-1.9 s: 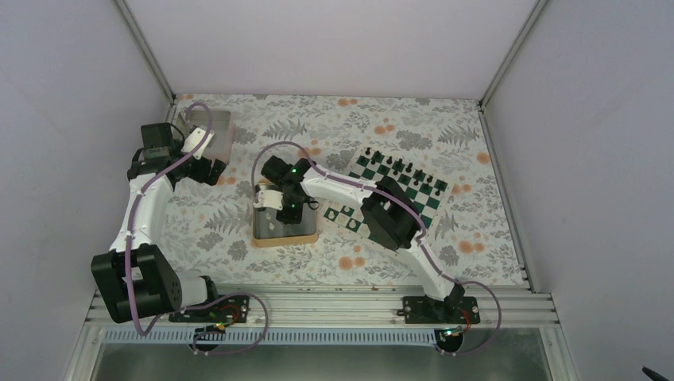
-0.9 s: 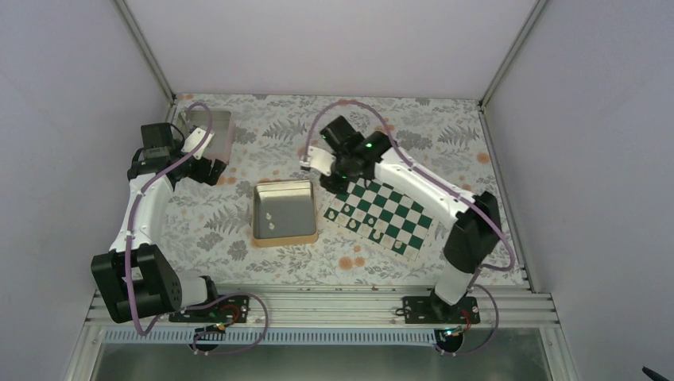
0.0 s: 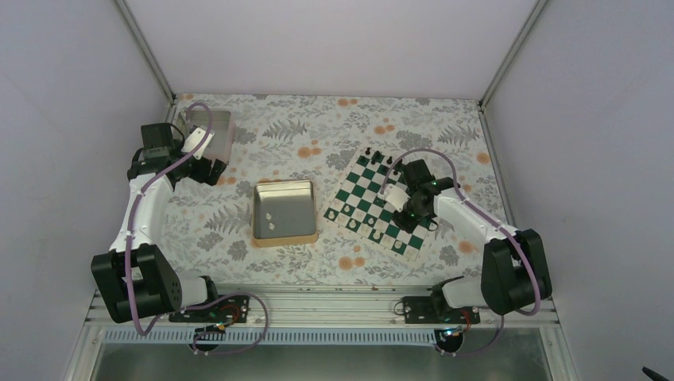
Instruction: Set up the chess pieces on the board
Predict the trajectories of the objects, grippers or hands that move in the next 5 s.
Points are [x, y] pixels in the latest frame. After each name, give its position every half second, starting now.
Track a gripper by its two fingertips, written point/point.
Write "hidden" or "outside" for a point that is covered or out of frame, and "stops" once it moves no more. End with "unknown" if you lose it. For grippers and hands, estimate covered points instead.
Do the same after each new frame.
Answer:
robot's right gripper: [397, 222]/[398, 220] [395, 228]/[396, 226] [393, 230]/[395, 228] [392, 231]/[395, 227] [391, 232]/[397, 224] [368, 188]/[373, 177] [286, 210]/[287, 200] [268, 225]/[269, 216] [269, 227]/[270, 218] [272, 229]/[273, 221] [273, 225]/[273, 223]

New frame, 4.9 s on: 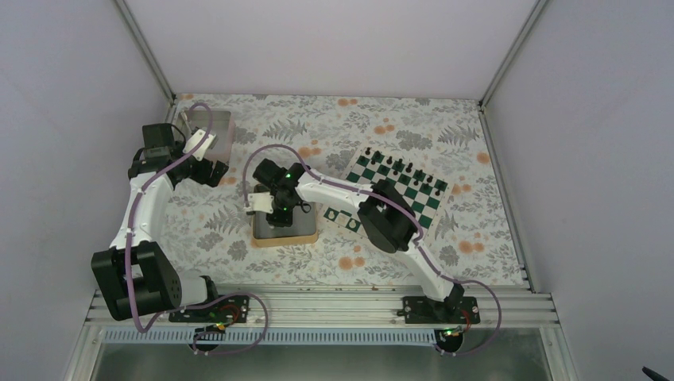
robot's right gripper: [272, 225]/[272, 223] [286, 202]/[286, 200] [360, 193]/[361, 191] [398, 222]/[399, 221] [404, 230]/[405, 228] [405, 234]/[407, 232] [405, 238]/[406, 236] [405, 237]/[406, 235] [404, 236]/[406, 233] [404, 236]/[411, 228] [395, 197]/[402, 187]

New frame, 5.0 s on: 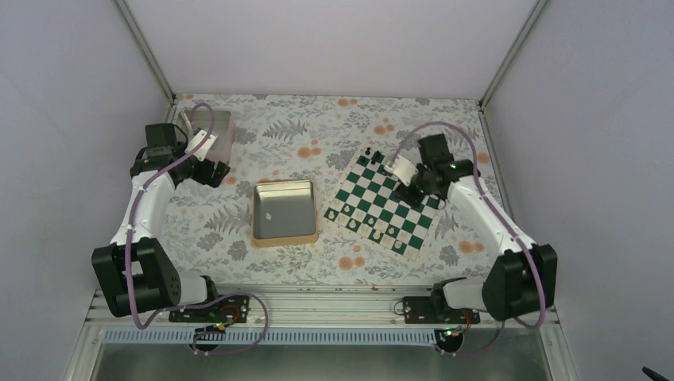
robot's right gripper: [394, 196]/[400, 186] [304, 207]/[306, 196] [271, 217]/[272, 206] [267, 217]/[268, 207] [276, 215]/[276, 212] [345, 179]/[346, 177] [408, 224]/[409, 222] [419, 234]/[421, 232] [416, 242]/[418, 240] stops

